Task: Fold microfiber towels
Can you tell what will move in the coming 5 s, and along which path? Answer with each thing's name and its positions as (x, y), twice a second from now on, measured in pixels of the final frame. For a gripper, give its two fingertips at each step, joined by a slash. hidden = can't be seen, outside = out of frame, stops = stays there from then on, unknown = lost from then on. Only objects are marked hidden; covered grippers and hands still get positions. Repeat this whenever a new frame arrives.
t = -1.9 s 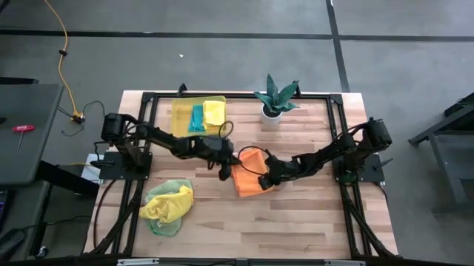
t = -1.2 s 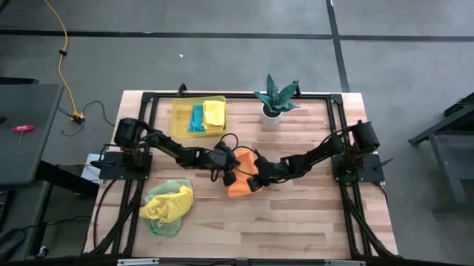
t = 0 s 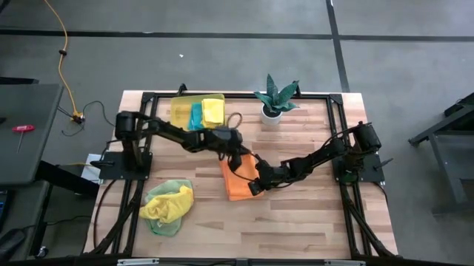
robot's left gripper: (250, 153)/(250, 153) (257, 161)/(257, 161) (250, 149)/(250, 149) (242, 132)/(242, 132) (249, 161)/(249, 161) (248, 150)/(248, 150) (247, 140)/(247, 140) (248, 157)/(248, 157) (244, 148)/(244, 148) (243, 141)/(243, 141) (239, 138)/(239, 138)

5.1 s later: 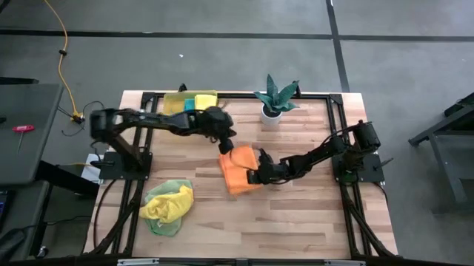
orange microfiber towel: (241, 170) (243, 158) stops
robot's left gripper: (236, 135)/(236, 135) (220, 142)/(220, 142) (221, 146)/(221, 146) (225, 168)/(225, 172) (234, 169)/(234, 182) (233, 177)/(231, 189) (233, 176)/(232, 182) (232, 179)/(232, 179) (234, 175)/(234, 175) (234, 171)/(234, 171) (235, 168)/(235, 168)
robot's right gripper: (252, 179)/(252, 179) (251, 172)/(251, 172) (250, 161)/(250, 161) (269, 174)/(272, 170) (269, 179)/(272, 171) (269, 177)/(272, 170) (268, 176)/(272, 169) (268, 176)/(271, 168) (260, 177)/(263, 170) (263, 183)/(262, 174) (262, 184)/(262, 174)

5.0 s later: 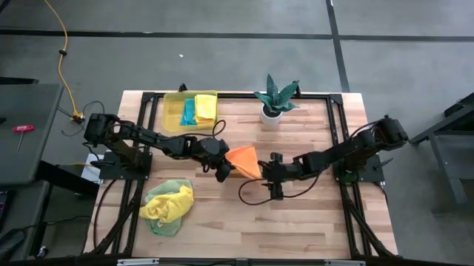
orange microfiber towel: (244, 162) (244, 162) (243, 162) (241, 162) (238, 176) (233, 174) (225, 172) (231, 172) (236, 169) (238, 166) (236, 164)
robot's left gripper: (235, 168)/(235, 168) (235, 167)/(235, 167) (234, 168)/(234, 168) (234, 170)/(234, 170) (229, 190)/(229, 190) (226, 191)/(226, 191) (221, 189)/(221, 189) (222, 184)/(222, 184) (227, 170)/(227, 170) (235, 161)/(235, 161) (227, 176)/(227, 176)
robot's right gripper: (262, 184)/(262, 174) (258, 185)/(259, 175) (255, 183)/(258, 173) (257, 181)/(257, 180) (257, 184)/(257, 184) (252, 176)/(252, 176) (243, 176)/(243, 176) (251, 175)/(251, 175) (254, 179)/(254, 179) (249, 183)/(249, 183) (249, 174)/(249, 174)

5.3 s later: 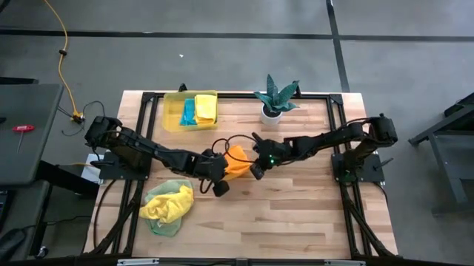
orange microfiber towel: (235, 163) (246, 169) (249, 172) (248, 169) (249, 168) (250, 166) (250, 163) (249, 160) (249, 156) (250, 154) (244, 145)
robot's left gripper: (227, 173)/(227, 173) (240, 175)/(240, 175) (240, 169)/(240, 169) (237, 167)/(237, 167) (242, 163)/(242, 163) (241, 156)/(241, 156) (242, 154)/(242, 154) (240, 152)/(240, 152) (239, 151)/(239, 151) (239, 149)/(239, 149) (232, 142)/(232, 142)
robot's right gripper: (251, 168)/(251, 168) (263, 182)/(263, 182) (259, 181)/(259, 181) (262, 166)/(262, 166) (264, 182)/(264, 182) (262, 175)/(262, 175) (260, 169)/(260, 169) (260, 163)/(260, 163) (256, 152)/(259, 152) (259, 142)/(264, 141) (260, 144)/(265, 142)

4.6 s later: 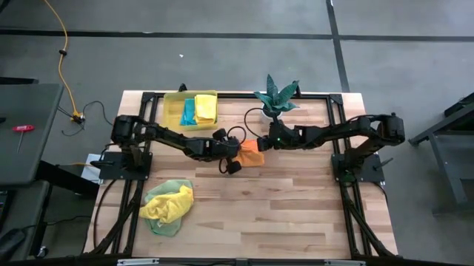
orange microfiber towel: (249, 153) (243, 143) (241, 150) (232, 168) (224, 183) (224, 176) (225, 170) (227, 168) (228, 167) (231, 165) (234, 164)
robot's left gripper: (238, 149)/(238, 149) (232, 141)/(232, 141) (235, 166)/(235, 166) (209, 198)/(209, 198) (207, 180)/(207, 180) (212, 163)/(212, 163) (223, 156)/(223, 156) (228, 151)/(228, 151) stops
robot's right gripper: (259, 142)/(264, 141) (261, 144)/(266, 143) (263, 153)/(267, 150) (248, 173)/(250, 169) (232, 176)/(232, 176) (239, 178)/(239, 178) (236, 171)/(236, 171) (235, 172)/(235, 172) (228, 175)/(228, 175) (226, 174)/(226, 174) (244, 172)/(244, 172)

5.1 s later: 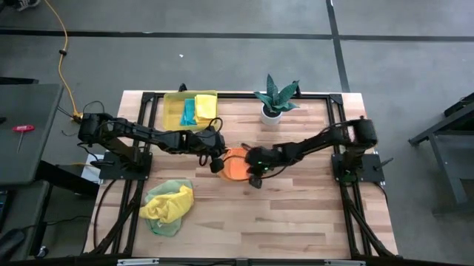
orange microfiber towel: (234, 164) (238, 162) (241, 160) (242, 160) (242, 160) (242, 160) (243, 160) stops
robot's left gripper: (229, 150)/(229, 150) (231, 150)/(231, 150) (243, 150)/(244, 151) (247, 153)/(248, 155) (249, 145)/(252, 156) (232, 139)/(234, 152) (235, 158)/(235, 160) (241, 171)/(241, 171) (258, 177)/(258, 177) (242, 172)/(242, 172) (242, 171)/(242, 181)
robot's right gripper: (247, 172)/(247, 172) (262, 164)/(262, 164) (251, 166)/(251, 166) (252, 166)/(252, 166) (252, 166)/(252, 166) (256, 165)/(256, 165) (261, 160)/(261, 160) (262, 154)/(262, 154) (262, 154)/(262, 154) (262, 157)/(262, 157) (265, 151)/(265, 151)

